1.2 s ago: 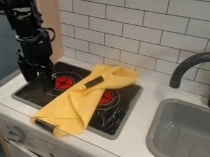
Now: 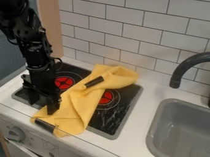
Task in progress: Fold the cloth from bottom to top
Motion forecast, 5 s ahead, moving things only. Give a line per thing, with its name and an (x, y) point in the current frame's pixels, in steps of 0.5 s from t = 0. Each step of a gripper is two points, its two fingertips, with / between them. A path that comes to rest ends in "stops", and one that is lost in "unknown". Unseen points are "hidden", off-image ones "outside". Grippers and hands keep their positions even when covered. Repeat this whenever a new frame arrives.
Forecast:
yellow cloth: (84, 99) (84, 99) (82, 99) (84, 99) (91, 91) (100, 81) (106, 76) stops
black robot gripper: (32, 104)/(51, 114) (31, 109)/(48, 118) (36, 112)/(46, 118) (42, 115)/(47, 118) (53, 96)/(58, 98) (72, 73)/(77, 74) (90, 63)/(96, 63) (94, 69)/(100, 69) (91, 74)/(96, 74) (88, 71)/(100, 73) (88, 65)/(102, 66)

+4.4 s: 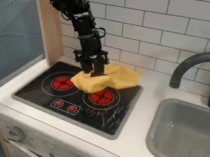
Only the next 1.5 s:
black robot gripper: (88, 73)/(99, 75) (88, 66)/(102, 68) (88, 59)/(104, 61) (83, 50)/(99, 52)

